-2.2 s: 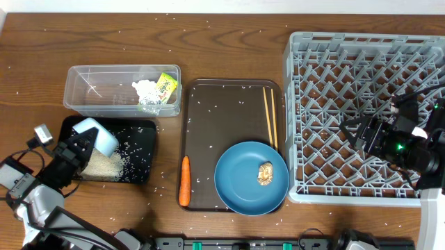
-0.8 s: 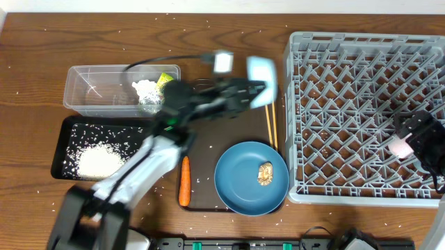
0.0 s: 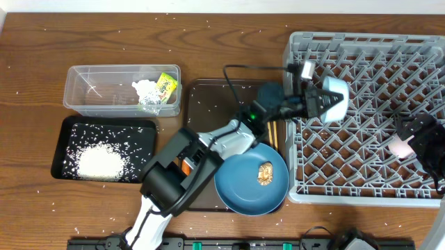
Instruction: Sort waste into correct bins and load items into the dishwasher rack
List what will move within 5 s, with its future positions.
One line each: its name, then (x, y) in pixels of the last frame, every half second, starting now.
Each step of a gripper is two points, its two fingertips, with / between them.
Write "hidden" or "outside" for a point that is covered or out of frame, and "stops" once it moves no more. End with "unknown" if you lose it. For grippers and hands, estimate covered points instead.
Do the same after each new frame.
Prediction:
light blue bowl: (334, 99) (344, 104) (347, 109) (349, 112) (350, 116) (352, 119) (355, 121) (358, 123) (363, 131) stops
robot's left gripper: (344, 97)/(345, 96) (355, 101)/(355, 101) (359, 108)/(360, 108) (360, 109)/(360, 109) (364, 114)/(365, 114) (365, 112)/(367, 112) (366, 115)/(367, 115) (369, 115)/(371, 115) (370, 118)/(372, 118) (341, 110)/(355, 111) (292, 96)/(313, 101)
robot's right gripper: (401, 121)/(422, 148) (400, 123)/(421, 150) (408, 118)/(429, 146) (407, 116)/(428, 143) (407, 114)/(427, 141) (407, 114)/(427, 141) (406, 114)/(427, 141) (406, 115)/(426, 142) (405, 116)/(425, 143) (399, 120)/(419, 145) (388, 135)/(403, 151)

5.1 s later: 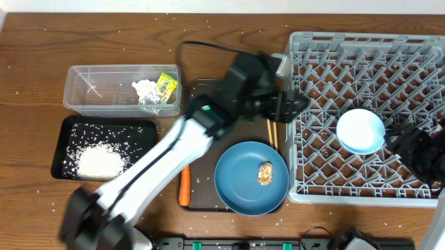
light blue bowl: (361, 131) (363, 129) (367, 122) (383, 107) (394, 96) (404, 86) (399, 87) (398, 86) (399, 84) (399, 83) (391, 86)
robot's left gripper: (280, 96)/(302, 102) (189, 99)/(224, 102) (175, 106)/(213, 107) stops
robot's right gripper: (386, 137)/(401, 154) (367, 137)/(374, 149) (380, 134)/(380, 134) (405, 108)/(405, 108) (425, 83)/(425, 83) (421, 80)/(421, 80) (409, 74)/(409, 74) (405, 76)/(405, 76) (413, 65)/(413, 65) (411, 67)/(411, 67) (398, 75)/(404, 69)

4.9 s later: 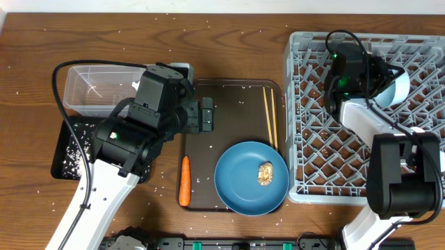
light blue bowl: (392, 86) (382, 88) (374, 93) (371, 94) stops
blue plate: (252, 178) (252, 178) (252, 178) (252, 178) (252, 178) (252, 178) (252, 178) (252, 178) (250, 178) (237, 172) (196, 146)
brown food scrap: (265, 174) (265, 174) (265, 174) (265, 174) (265, 174) (265, 174) (265, 174) (265, 174) (264, 173) (252, 167) (215, 142)
robot's left gripper: (174, 106)/(212, 107) (174, 106)/(212, 107) (174, 106)/(212, 107) (174, 106)/(212, 107) (174, 106)/(212, 107) (174, 106)/(212, 107) (176, 114)/(214, 114) (185, 165)/(213, 167) (206, 172)/(220, 175) (210, 171)/(211, 171) (167, 147)/(168, 147)
robot's right gripper: (400, 73)/(404, 70) (389, 77)/(401, 64) (362, 77)/(377, 56) (324, 63)/(346, 48) (266, 80)/(293, 65) (273, 111)/(308, 103) (308, 110)/(341, 116) stops

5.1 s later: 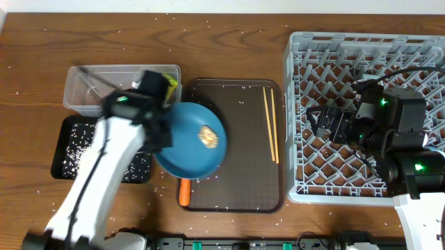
blue plate: (188, 140) (120, 144) (79, 144) (72, 140) (67, 125) (67, 116) (168, 110) (232, 112) (256, 117) (259, 128) (334, 101)
brown food scrap: (208, 137) (141, 145) hidden hidden hidden (122, 134) hidden hidden (122, 134) stops
robot's left gripper: (152, 147)/(153, 147) (76, 167)/(77, 166) (38, 165)/(39, 164) (47, 144)/(48, 144) (47, 122)/(48, 122) (51, 115)/(52, 115) (132, 108)/(133, 108) (197, 103)/(198, 103) (213, 102)/(214, 103) (205, 94)/(229, 101) (193, 95)/(220, 104)
robot's right gripper: (309, 111)/(341, 116) (309, 110)/(341, 115) (309, 109)/(342, 114) (309, 110)/(342, 115) (309, 114)/(341, 120) (309, 114)/(341, 120) (303, 107)/(330, 107) (282, 110)/(304, 100) (272, 109)/(277, 107) (282, 108)/(283, 108) (373, 100)/(374, 100)

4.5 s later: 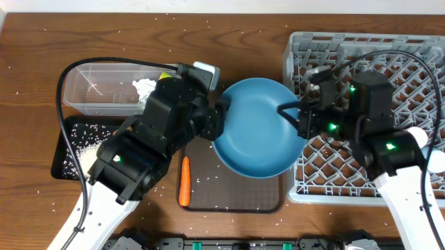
blue plate: (259, 128) (334, 101) (380, 79) (413, 59) (428, 69) (423, 66) (416, 65) (406, 66) (405, 62) stops
robot's left gripper: (205, 94)/(229, 101) (193, 95)/(220, 104) (191, 101)/(218, 110) (189, 103)/(216, 112) (187, 110)/(213, 119) (190, 112)/(215, 121) (193, 111)/(218, 119) (186, 116)/(211, 124) (185, 116)/(210, 125) (184, 116)/(210, 125) (154, 117)/(183, 124)
robot's right gripper: (282, 108)/(283, 108) (373, 100)/(374, 100) (425, 87)/(425, 87) outside outside (444, 40)/(444, 40) (429, 44)/outside (426, 44)/outside (398, 55)/(435, 47) (360, 47)/(395, 38) (291, 77)/(326, 61)

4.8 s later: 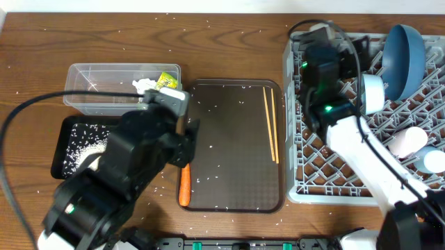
robot's left gripper: (169, 114)/(197, 122) (142, 120)/(177, 129) (135, 128)/(181, 139) (151, 138)/(190, 145) (150, 153)/(180, 152) (176, 181)/(197, 181) (183, 186)/(201, 187) (183, 190)/(195, 190) (174, 170)/(186, 169) (181, 185)/(197, 184) (186, 189)/(195, 188)
robot's right gripper: (325, 52)/(362, 40) (251, 115)/(283, 97) (245, 124)/(279, 107) (262, 124)/(298, 120) (263, 123)/(299, 123) (282, 110)/(315, 120) stops

